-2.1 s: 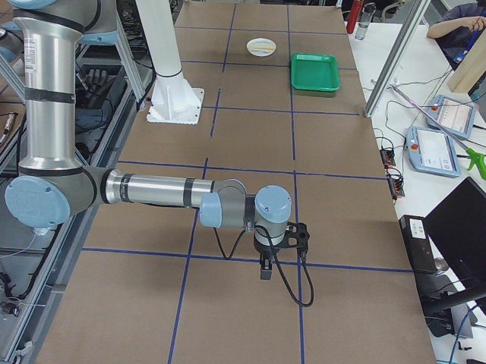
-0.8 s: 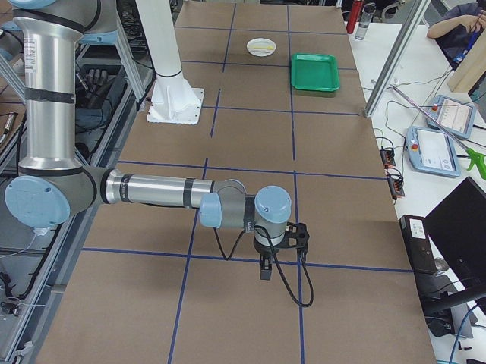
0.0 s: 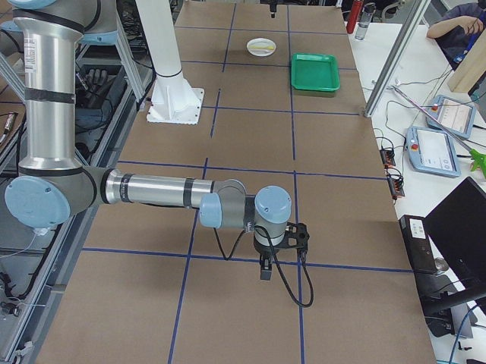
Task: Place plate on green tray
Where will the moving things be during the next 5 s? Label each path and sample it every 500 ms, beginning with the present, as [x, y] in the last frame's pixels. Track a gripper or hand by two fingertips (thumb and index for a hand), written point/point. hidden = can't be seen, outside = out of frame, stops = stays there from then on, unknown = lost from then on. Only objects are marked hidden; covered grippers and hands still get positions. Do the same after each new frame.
white plate with yellow cutlery: [261, 47] [261, 47] [261, 47] [261, 47] [261, 47] [261, 48] [261, 47] [261, 45] [265, 43] [280, 42] [294, 41]
right gripper: [273, 18]/[273, 16] [270, 27]/[270, 24] [267, 35]/[267, 32] [264, 42]/[265, 39] [262, 46]/[263, 43] [261, 45]/[261, 43] [261, 43]/[261, 41] [263, 39]/[263, 37] [267, 35]/[267, 34] [280, 35]/[280, 33] [293, 34]/[293, 32]
seated person's hand: [480, 22]/[479, 30] [479, 27]/[477, 35] [479, 33]/[475, 41] [478, 33]/[475, 42] [479, 32]/[475, 40] [479, 31]/[476, 39] stops

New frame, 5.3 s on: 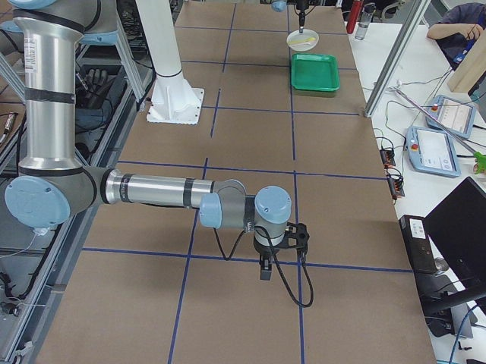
white plate with yellow cutlery: [302, 40] [314, 42] [313, 58] [311, 65] [311, 67] [312, 67] [312, 69] stops
right gripper: [301, 33]/[301, 32] [310, 35]/[310, 33] [310, 51]/[310, 49] [309, 57]/[309, 56] [309, 59]/[309, 57] [311, 61]/[311, 58] [307, 54]/[307, 52] [303, 48]/[303, 45] [300, 43]/[300, 40] outside outside

